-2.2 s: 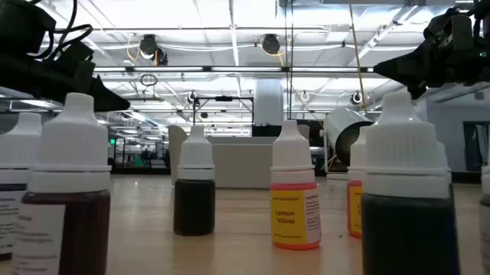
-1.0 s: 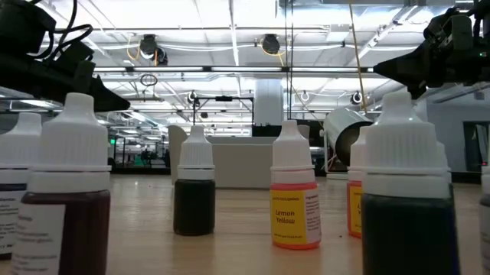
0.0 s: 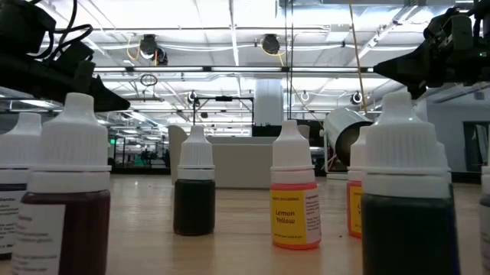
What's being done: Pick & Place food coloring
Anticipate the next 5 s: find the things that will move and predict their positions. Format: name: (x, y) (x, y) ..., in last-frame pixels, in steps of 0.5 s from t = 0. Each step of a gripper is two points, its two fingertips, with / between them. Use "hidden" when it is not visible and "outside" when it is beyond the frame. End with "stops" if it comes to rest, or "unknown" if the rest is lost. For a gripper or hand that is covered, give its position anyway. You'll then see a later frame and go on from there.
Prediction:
robot's left gripper: (131, 108)/(132, 107) (131, 108)/(132, 107) (131, 108)/(132, 107) (131, 108)/(132, 107) (131, 108)/(132, 107) (133, 101)/(134, 100) (135, 94)/(136, 92) (136, 93)/(136, 91) (135, 94)/(135, 91) (135, 96)/(135, 94) (136, 91)/(136, 88)
robot's right gripper: (380, 82)/(380, 82) (380, 82)/(380, 82) (380, 82)/(380, 82) (380, 82)/(380, 82) (380, 82)/(380, 82) (380, 82)/(380, 82) (380, 79)/(380, 79) (379, 35)/(379, 35) outside outside outside

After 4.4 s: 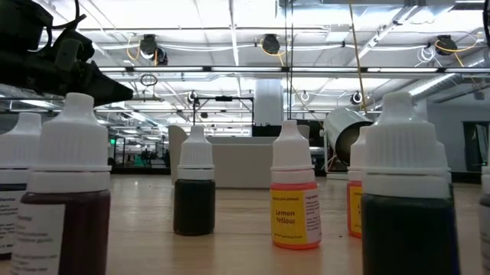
robot's right gripper: outside outside outside outside outside outside outside outside outside outside outside/(435, 14)

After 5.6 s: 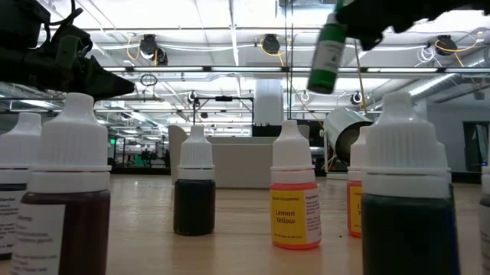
green food coloring bottle: (328, 50) (273, 70) (218, 90) (207, 109) (207, 127) (208, 143) stops
robot's right gripper: (329, 15)/(325, 24) (241, 20)/(242, 28) (209, 63)/(212, 68) (203, 96)/(207, 99) (204, 109)/(208, 112) (205, 128)/(210, 130) (201, 133)/(206, 135) (199, 114)/(208, 119) (248, 12)/(246, 29) outside/(325, 1) (379, 42)/(357, 61)

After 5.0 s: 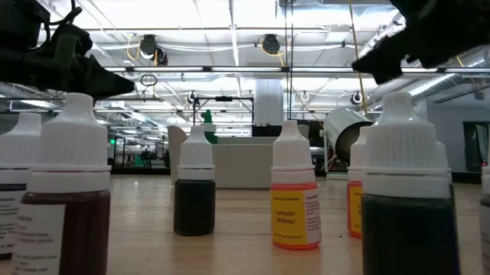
robot's right gripper: (379, 42)/(357, 61) outside outside outside outside outside outside outside outside outside outside/(475, 13)

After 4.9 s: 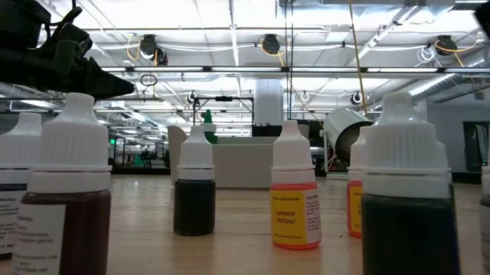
blue food coloring bottle: hidden hidden (272, 56) (214, 90) (200, 127) (201, 144) stops
robot's right gripper: outside outside/(344, 2) (245, 36)/(245, 42) (195, 69)/(199, 73) (189, 111)/(193, 113) (192, 130)/(196, 131) (185, 126)/(193, 128) (181, 95)/(190, 100) outside outside outside

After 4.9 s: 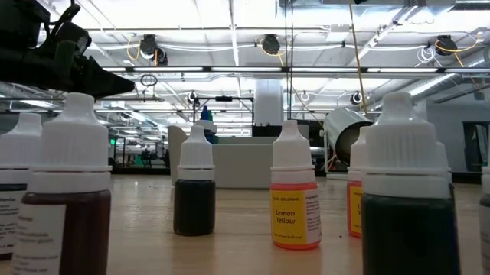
purple food coloring bottle: hidden hidden hidden hidden hidden hidden hidden hidden (327, 6) (251, 70) (233, 116)
robot's right gripper: outside outside outside outside outside outside outside outside outside (241, 59)/(243, 64) (222, 105)/(225, 107)

